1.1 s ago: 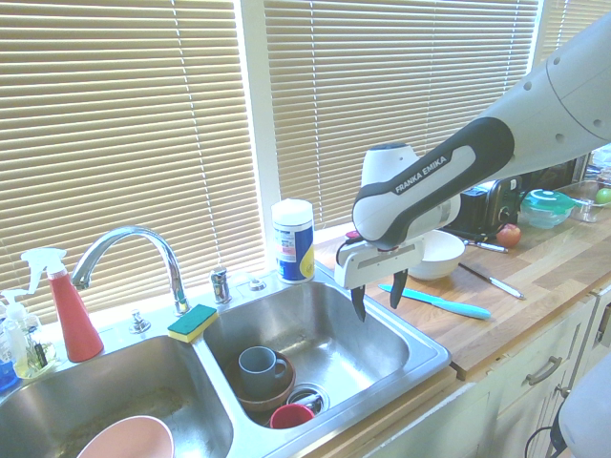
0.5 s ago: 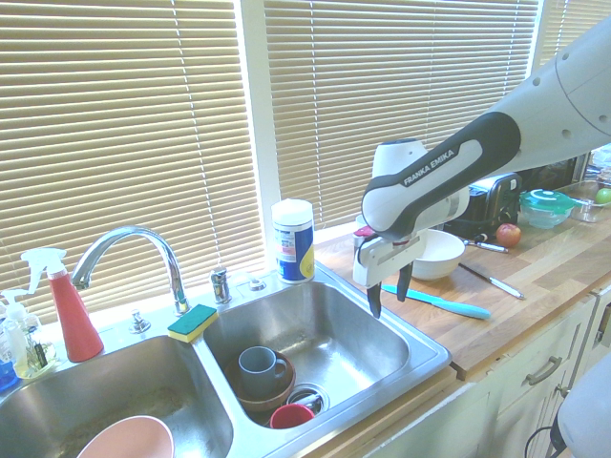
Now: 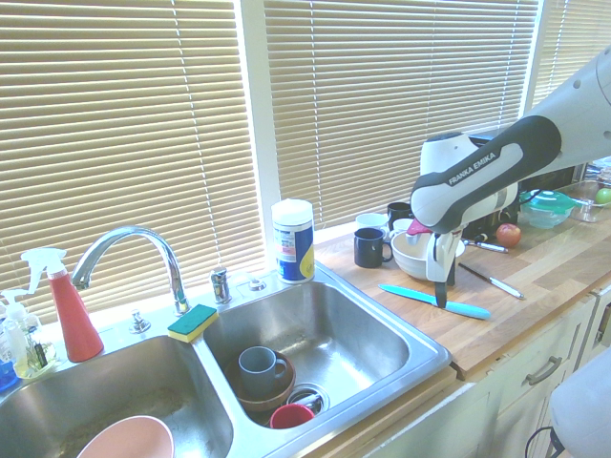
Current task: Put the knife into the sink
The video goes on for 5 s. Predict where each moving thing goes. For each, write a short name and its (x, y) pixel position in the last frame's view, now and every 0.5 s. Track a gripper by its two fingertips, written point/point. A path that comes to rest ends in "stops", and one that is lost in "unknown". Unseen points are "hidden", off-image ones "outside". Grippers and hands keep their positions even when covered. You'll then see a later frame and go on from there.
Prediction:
turquoise knife: (438, 302) (438, 302) (438, 302) (438, 302) (438, 302) (439, 302) (440, 300) (434, 289) (421, 255) (377, 255) (328, 305)
robot gripper: (441, 307)/(451, 285) (437, 311)/(450, 291) (436, 311)/(448, 293) (435, 312)/(446, 295) (435, 311)/(445, 297) (440, 308)/(447, 301) (441, 307)/(448, 299) (436, 294)/(444, 286) (420, 261)/(429, 254) (373, 266)/(386, 259) (323, 312)/(335, 307)

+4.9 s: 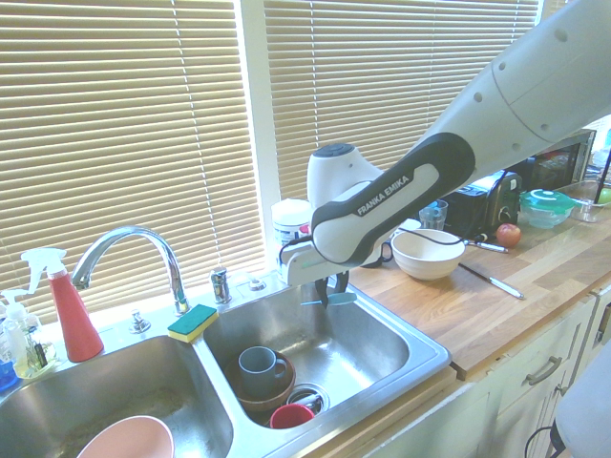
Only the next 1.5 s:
turquoise knife: (330, 300) (314, 338) (317, 359) (322, 380)
robot gripper: (326, 307)/(337, 302) (309, 346)/(323, 339) (310, 365)/(323, 359) (313, 382)/(324, 378)

